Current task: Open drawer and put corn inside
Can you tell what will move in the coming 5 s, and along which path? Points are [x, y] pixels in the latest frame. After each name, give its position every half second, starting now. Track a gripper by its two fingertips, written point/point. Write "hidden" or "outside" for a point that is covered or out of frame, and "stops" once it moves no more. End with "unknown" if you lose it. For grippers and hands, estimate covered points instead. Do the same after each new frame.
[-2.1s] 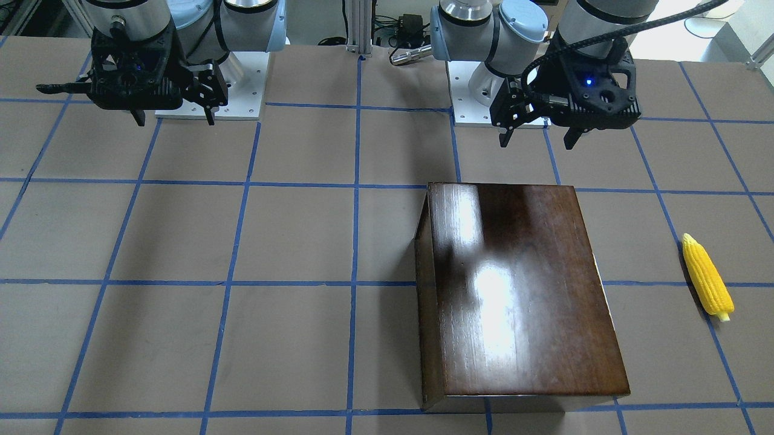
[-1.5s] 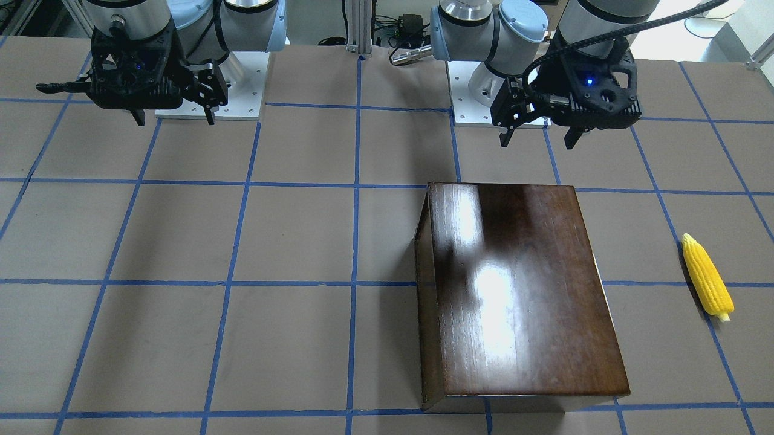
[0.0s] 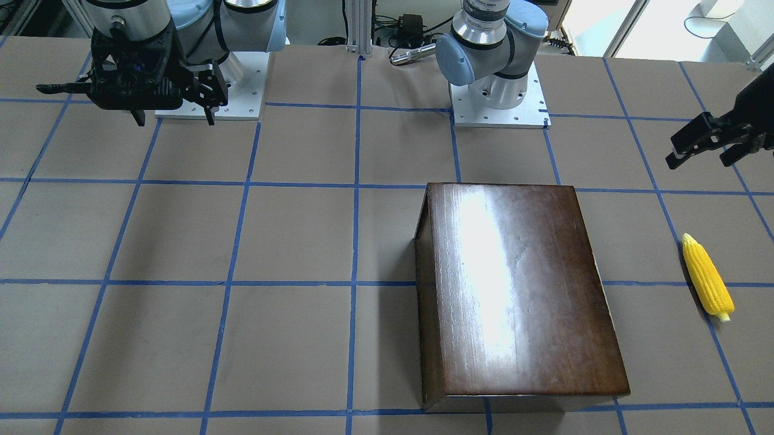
wooden drawer with white handle: hidden hidden hidden hidden hidden hidden [533, 292] [540, 292] [551, 293] [562, 294] [572, 294]
robot's left gripper: [719, 163]/[669, 166] [712, 215]/[668, 216] [693, 259]/[654, 260] [655, 285]/[619, 279] [635, 291]/[599, 282] [627, 294]/[593, 286] [620, 298]/[587, 291] [627, 298]/[595, 291] [641, 293]/[610, 288] [653, 289]/[623, 284] [663, 288]/[633, 284]

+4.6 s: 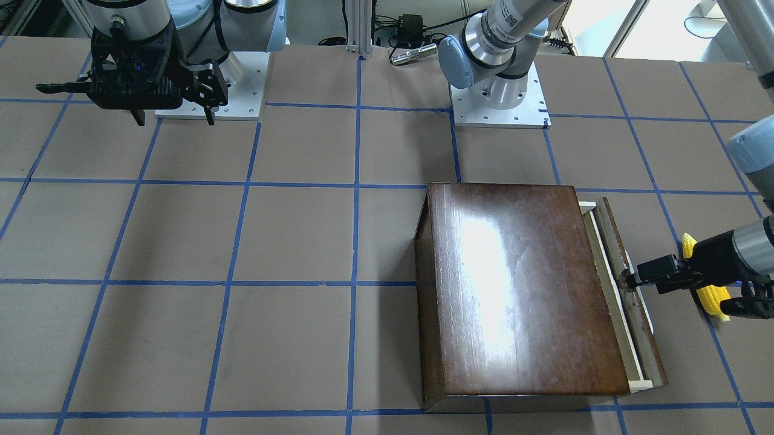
wooden drawer with white handle: [564, 294] [574, 294] [585, 294] [592, 294] stops
robot's left gripper: [655, 289]/[624, 284] [666, 287]/[636, 283] [678, 283]/[649, 281] [687, 280]/[659, 277] [692, 278]/[664, 275] [731, 270]/[696, 269] [757, 274]/[716, 275] [744, 283]/[705, 282] [725, 289]/[688, 288] [718, 290]/[682, 290] [717, 291]/[683, 290]

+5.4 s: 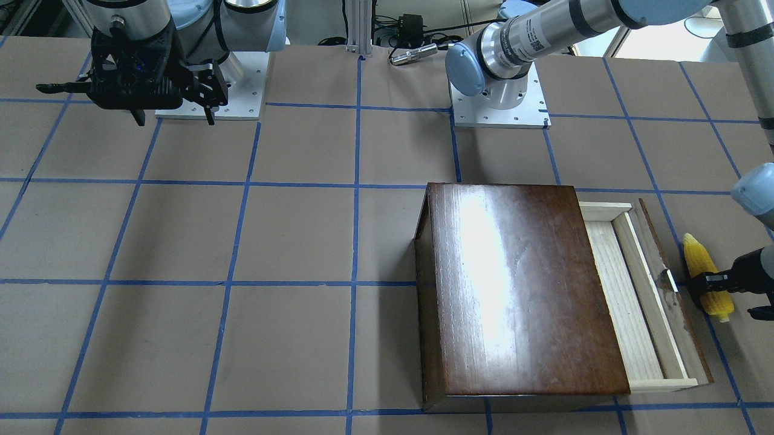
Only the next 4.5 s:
yellow corn cob: [709, 277] [717, 271] [726, 265] [717, 253] [689, 235] [666, 235] [649, 250] [631, 264] [622, 272] [623, 272]
robot's left gripper: [708, 292]/[690, 291] [708, 291]/[691, 291] [710, 288]/[700, 288] [728, 256]/[725, 256] [690, 248]/[688, 248] [641, 253]/[638, 253] [649, 255]/[623, 256] [666, 250]/[618, 253] [648, 220]/[594, 224] [569, 173]/[510, 174]

